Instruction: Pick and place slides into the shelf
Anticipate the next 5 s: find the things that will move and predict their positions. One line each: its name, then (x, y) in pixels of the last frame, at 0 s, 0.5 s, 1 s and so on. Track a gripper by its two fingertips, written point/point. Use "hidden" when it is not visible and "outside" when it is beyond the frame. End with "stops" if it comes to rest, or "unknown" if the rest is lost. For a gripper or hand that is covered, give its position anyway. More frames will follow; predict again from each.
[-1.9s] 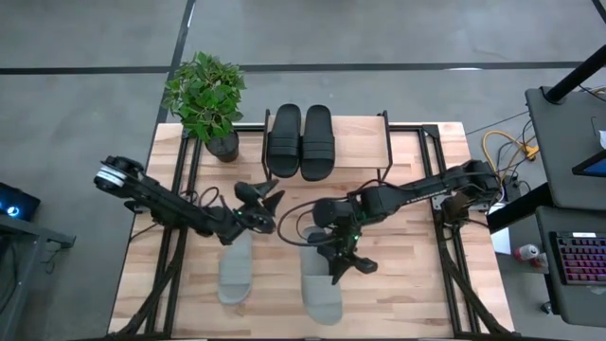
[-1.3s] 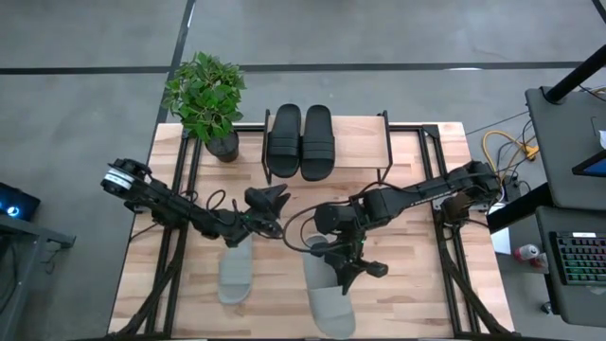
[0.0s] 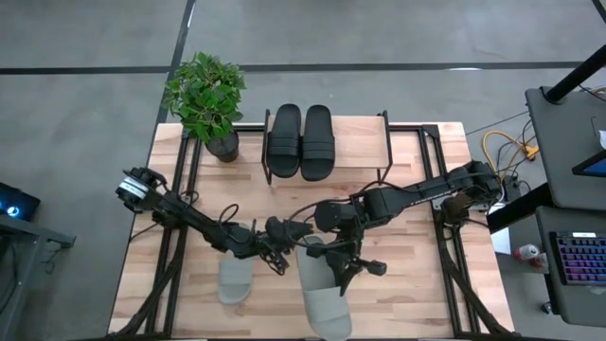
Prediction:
light gray slide sandal: (324, 290) (327, 296) (336, 319) (332, 331) (332, 330) (328, 330) (327, 330) (330, 331) (331, 331) (335, 325) (339, 320)
robot's left gripper: (313, 227)/(314, 233) (310, 239)/(312, 245) (303, 272)/(307, 278) (301, 280)/(305, 288) (299, 289)/(302, 298) (301, 291)/(302, 301) (302, 292)/(303, 299) (309, 296)/(308, 298) (310, 294)/(310, 295) stops
robot's right gripper: (340, 296)/(340, 296) (345, 301)/(345, 301) (362, 325)/(362, 325) (358, 337)/(358, 337) (360, 338)/(360, 338) (355, 338)/(355, 338) (354, 338)/(353, 338) (354, 338)/(354, 338) (353, 337)/(350, 337) (356, 333)/(340, 333) (356, 323)/(331, 321)

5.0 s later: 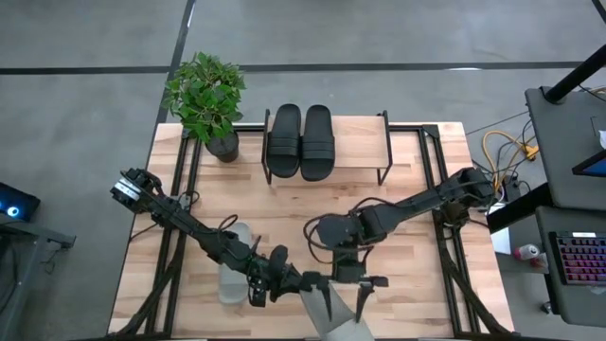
light gray slide sandal: (339, 320) (354, 300) (356, 272) (347, 231) (341, 206) (335, 185) (332, 167) (332, 165) (337, 165) (340, 163) (342, 158)
robot's left gripper: (312, 291)/(312, 292) (315, 277)/(315, 279) (316, 255)/(316, 256) (310, 229)/(310, 230) (300, 207)/(300, 208) (298, 190)/(299, 192) (299, 185)/(300, 187) (300, 184)/(301, 185) (309, 183)/(310, 184) (314, 179)/(314, 180) (318, 172)/(318, 173)
robot's right gripper: (356, 323)/(331, 321) (344, 300)/(321, 293) (345, 276)/(325, 261) (332, 252)/(318, 233) (323, 229)/(316, 209) (326, 218)/(321, 198) (326, 204)/(324, 185) (322, 192)/(324, 173) (328, 172)/(334, 154) (331, 167)/(338, 151) (334, 169)/(340, 153)

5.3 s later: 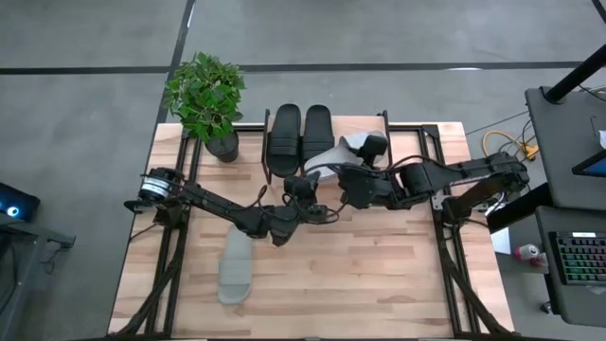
light gray slide sandal: (345, 156) (346, 157) (347, 159) (347, 159) (347, 159) (352, 170) stops
robot's left gripper: (319, 172)/(319, 173) (319, 174)/(319, 175) (320, 175)/(321, 176) (321, 177)/(321, 178) (321, 178)/(321, 179) (322, 183)/(323, 184) stops
robot's right gripper: (340, 163)/(347, 148) (344, 159)/(351, 145) (349, 157)/(357, 143) (351, 153)/(356, 144) (354, 148)/(354, 148) (362, 129)/(362, 129) (353, 152)/(354, 150) (352, 161)/(359, 145) (351, 161)/(357, 146) (355, 157)/(360, 146) (362, 158)/(365, 153)

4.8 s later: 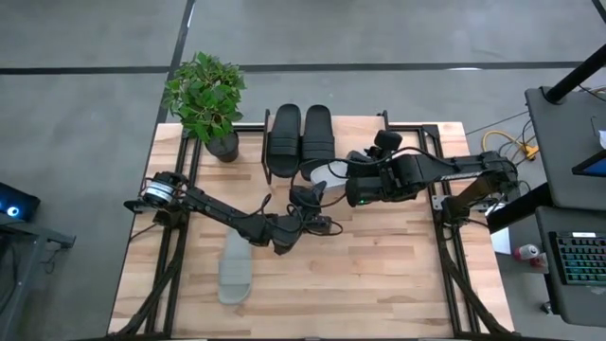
robot's left gripper: (325, 183)/(325, 184) (325, 183)/(325, 185) (325, 182)/(326, 183) (326, 182)/(326, 183) (326, 181)/(326, 182) (326, 181)/(326, 183) (327, 180)/(327, 182) (327, 174)/(327, 175) stops
robot's right gripper: (363, 153)/(366, 148) (361, 161)/(366, 152) (361, 167)/(367, 155) (364, 169)/(370, 159) (364, 165)/(364, 165) (364, 165)/(364, 165) (359, 165)/(363, 156) (361, 152)/(366, 142) (360, 150)/(365, 140) (363, 147)/(365, 142) (364, 144)/(364, 144)

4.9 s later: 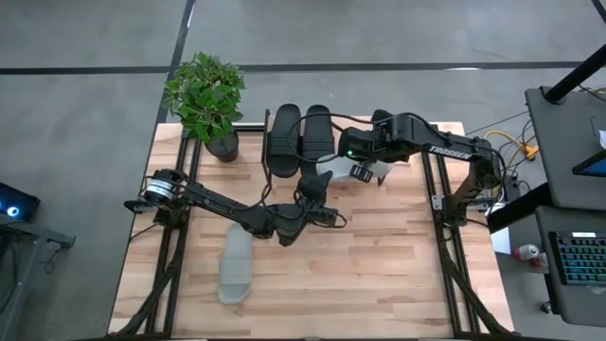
light gray slide sandal: (357, 165) (359, 162) (361, 159) (361, 158) (362, 156) (361, 157) (360, 160) (357, 156) (357, 157) (357, 152) (359, 143)
robot's left gripper: (331, 172)/(331, 173) (331, 172)/(331, 174) (333, 175)/(333, 182) (333, 176)/(335, 186) (340, 190)/(343, 201) (340, 208)/(343, 220) (340, 221)/(343, 234) (340, 223)/(342, 235) stops
robot's right gripper: (364, 145)/(364, 145) (364, 140)/(364, 140) (365, 139)/(365, 139) (364, 139)/(364, 138) (366, 132)/(366, 132) (352, 139)/(352, 138) (352, 135)/(352, 135) (350, 136)/(350, 136) (347, 140)/(347, 140) (347, 134)/(347, 134) (350, 127)/(350, 127)

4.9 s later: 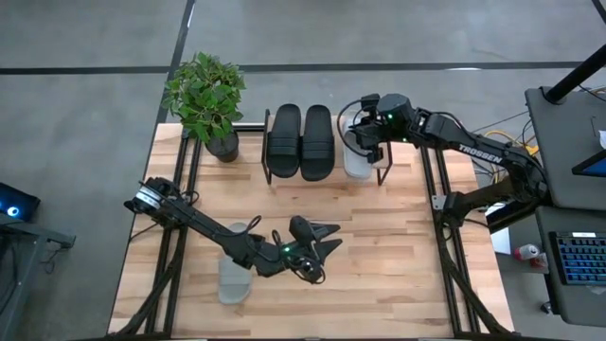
light gray slide sandal: (358, 144) (362, 137) (366, 136) (368, 135) (372, 138) (377, 140) stops
robot's right gripper: (349, 128)/(349, 128) (354, 123)/(354, 123) (360, 123)/(360, 123) (363, 120)/(363, 120) (366, 124)/(366, 124) (371, 127)/(371, 126) (371, 130)/(372, 123) (370, 133)/(371, 122) (365, 133)/(366, 121) (356, 135)/(356, 128) (354, 128)/(354, 128)

